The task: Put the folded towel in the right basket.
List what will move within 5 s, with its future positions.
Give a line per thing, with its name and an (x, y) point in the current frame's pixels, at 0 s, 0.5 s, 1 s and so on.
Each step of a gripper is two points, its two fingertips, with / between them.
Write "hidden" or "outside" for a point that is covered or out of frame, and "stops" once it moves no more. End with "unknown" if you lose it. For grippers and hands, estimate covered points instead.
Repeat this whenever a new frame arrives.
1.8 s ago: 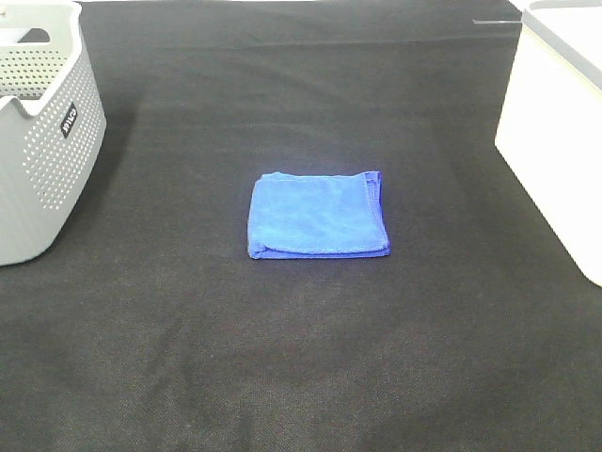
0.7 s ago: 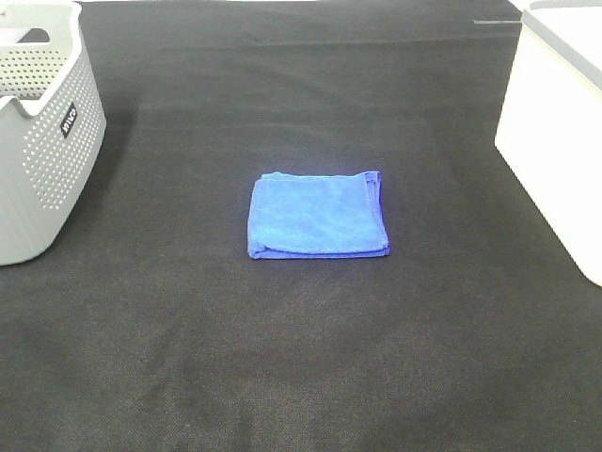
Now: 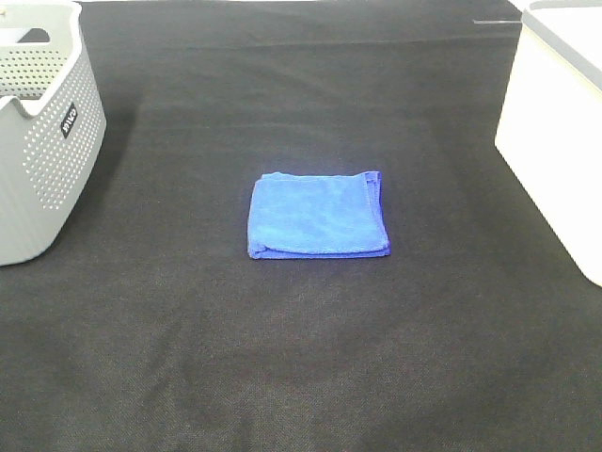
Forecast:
black robot gripper: outside outside outside outside outside (574, 38)/(600, 52) (508, 46)/(566, 64) (408, 103)/(485, 129) (359, 176)/(419, 207) (335, 195)/(390, 222) (300, 202)/(338, 217)

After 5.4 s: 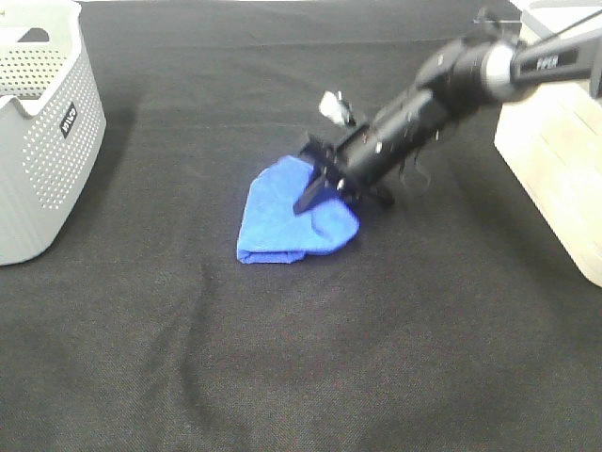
folded blue towel: (295, 212) (405, 57) (532, 3) hidden hidden hidden hidden hidden hidden hidden hidden
black robot gripper: (295, 211)/(312, 213) (335, 75)/(344, 81) outside outside outside outside outside outside outside outside outside

